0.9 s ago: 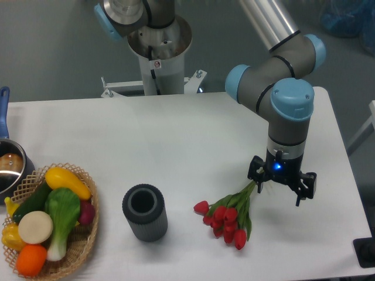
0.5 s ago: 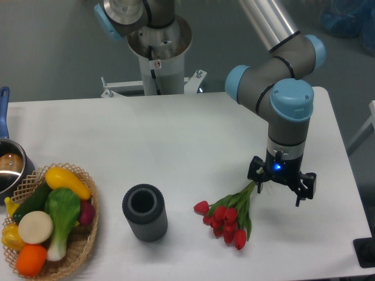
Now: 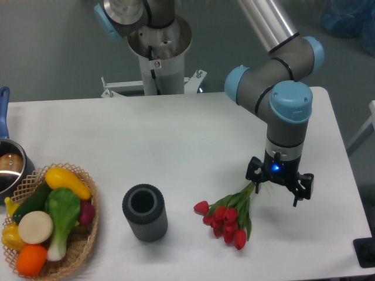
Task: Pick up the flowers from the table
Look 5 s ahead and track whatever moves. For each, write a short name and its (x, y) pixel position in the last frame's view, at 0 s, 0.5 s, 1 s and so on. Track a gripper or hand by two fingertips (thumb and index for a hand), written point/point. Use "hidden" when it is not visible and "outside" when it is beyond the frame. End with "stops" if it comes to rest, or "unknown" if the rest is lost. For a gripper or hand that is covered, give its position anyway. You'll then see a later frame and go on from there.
dark grey ribbed vase: (145, 212) (145, 212) (145, 212) (145, 212) (145, 212) (145, 212) (145, 212) (145, 212) (142, 209) (137, 203) (137, 201)
human hand: outside outside outside outside outside outside outside outside (128, 234)/(164, 222) (112, 269)/(139, 248) outside
gripper: (294, 202)/(259, 190) (291, 206)/(258, 194) (287, 206)/(254, 194) (291, 204)/(257, 194) (272, 197)/(244, 181) (258, 189)/(233, 171) (259, 185)/(235, 167) (263, 190)/(238, 172) (261, 191)/(239, 175) (257, 190)/(243, 180) (255, 188)/(248, 184)

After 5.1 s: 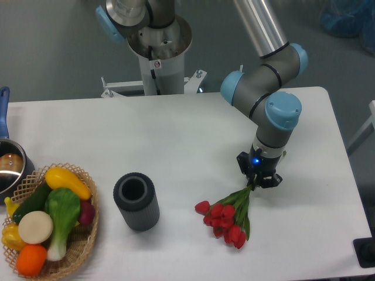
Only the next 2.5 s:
red tulip bouquet: (232, 212) (233, 212) (231, 220) (219, 222) (221, 217) (220, 215)
gripper: (255, 188)/(249, 184) (255, 187)/(251, 184) (257, 196)/(252, 193) (244, 194)/(237, 190) (248, 189)/(240, 186) (244, 189)/(236, 186)

